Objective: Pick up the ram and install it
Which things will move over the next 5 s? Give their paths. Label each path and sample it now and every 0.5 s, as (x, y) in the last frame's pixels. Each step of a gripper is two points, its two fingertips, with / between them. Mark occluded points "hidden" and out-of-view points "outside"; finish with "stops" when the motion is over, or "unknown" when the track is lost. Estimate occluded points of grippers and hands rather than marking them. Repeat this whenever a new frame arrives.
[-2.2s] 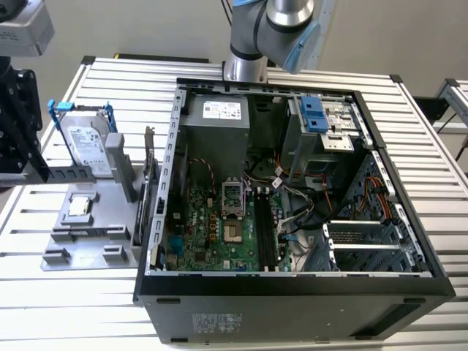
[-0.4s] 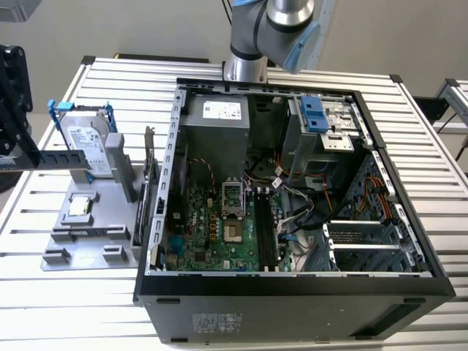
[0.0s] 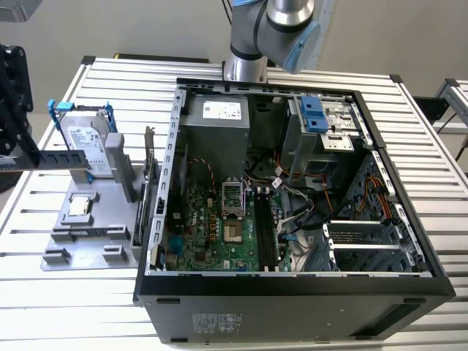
RAM stick: (31, 161) (33, 161) (34, 161) (35, 161) (39, 161) (43, 161) (48, 161) (54, 161) (60, 161) (65, 161) (70, 161)
black robot gripper: (28, 166)/(32, 162) (29, 166)/(34, 162) (31, 166)/(35, 162) (31, 166)/(36, 162) (35, 166)/(39, 162) (40, 166)/(44, 162) (45, 166)/(49, 162) (51, 166)/(54, 162) (56, 166)/(60, 162) (61, 166)/(65, 163) (66, 166)/(70, 163)

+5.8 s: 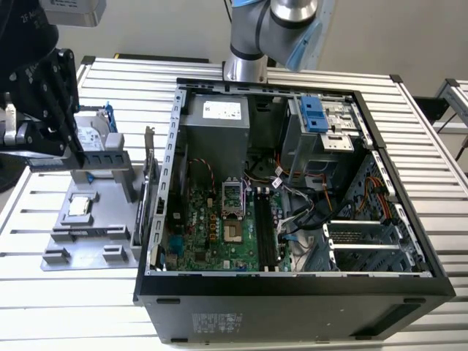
RAM stick: (78, 162) (83, 162) (88, 162) (93, 162) (98, 162) (104, 162) (110, 162) (114, 162) (118, 162) (122, 162) (125, 162)
black robot gripper: (74, 167)/(78, 163) (79, 167)/(83, 163) (84, 167)/(88, 163) (90, 167)/(93, 163) (95, 167)/(98, 163) (101, 167)/(104, 163) (107, 167)/(110, 163) (112, 167)/(114, 163) (116, 167)/(118, 163) (119, 167)/(122, 163) (122, 167)/(125, 163)

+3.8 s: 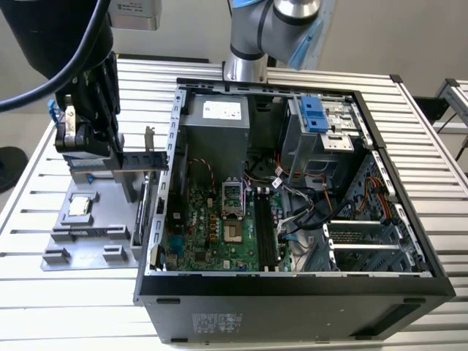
RAM stick: (117, 162) (121, 162) (124, 162) (127, 162) (130, 162) (134, 162) (137, 162) (140, 162) (143, 162) (146, 162) (149, 162)
black robot gripper: (114, 167)/(117, 163) (118, 167)/(121, 163) (121, 167)/(124, 163) (124, 167)/(127, 163) (128, 167)/(130, 163) (131, 167)/(134, 164) (134, 167)/(137, 164) (137, 167)/(140, 164) (140, 167)/(143, 164) (144, 167)/(146, 164) (147, 167)/(149, 164)

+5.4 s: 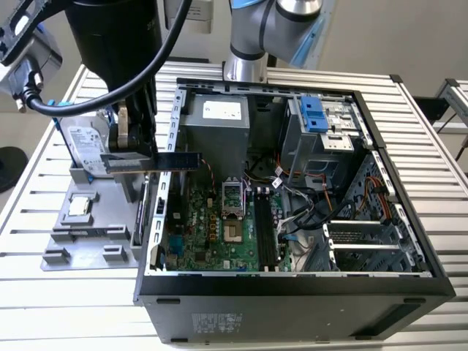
RAM stick: (152, 162) (155, 162) (158, 162) (161, 162) (165, 162) (169, 162) (171, 162) (174, 163) (178, 163) (181, 163) (184, 163)
black robot gripper: (150, 167)/(152, 164) (153, 167)/(155, 164) (156, 167)/(158, 164) (159, 167)/(161, 164) (162, 167)/(165, 164) (167, 167)/(169, 164) (170, 167)/(171, 164) (173, 168)/(174, 164) (176, 168)/(178, 165) (179, 168)/(181, 165) (182, 168)/(184, 165)

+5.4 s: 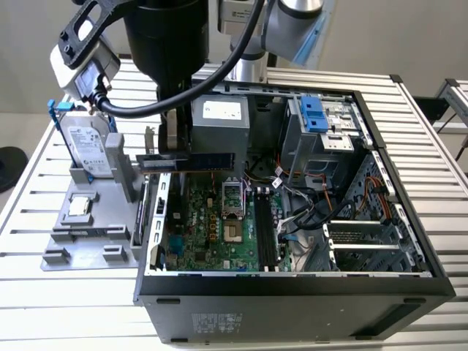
RAM stick: (186, 163) (189, 163) (193, 163) (197, 163) (202, 163) (206, 163) (210, 163) (215, 163) (219, 163) (223, 163) (227, 163)
black robot gripper: (185, 168)/(186, 165) (188, 168)/(189, 165) (192, 168)/(193, 165) (196, 168)/(197, 165) (200, 168)/(202, 165) (205, 168)/(206, 165) (209, 168)/(210, 165) (214, 168)/(215, 165) (219, 168)/(219, 165) (222, 168)/(223, 165) (226, 168)/(227, 165)

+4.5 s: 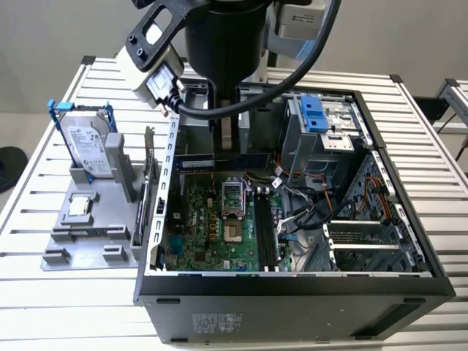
RAM stick: (223, 163) (227, 163) (231, 163) (235, 163) (239, 163) (244, 163) (248, 163) (252, 163) (256, 163) (260, 164) (264, 164)
black robot gripper: (222, 168)/(223, 165) (226, 168)/(227, 165) (231, 168)/(231, 165) (235, 169)/(235, 165) (239, 169)/(239, 165) (243, 169)/(243, 165) (248, 169)/(248, 165) (252, 169)/(252, 165) (256, 169)/(256, 165) (260, 169)/(260, 165) (264, 169)/(264, 165)

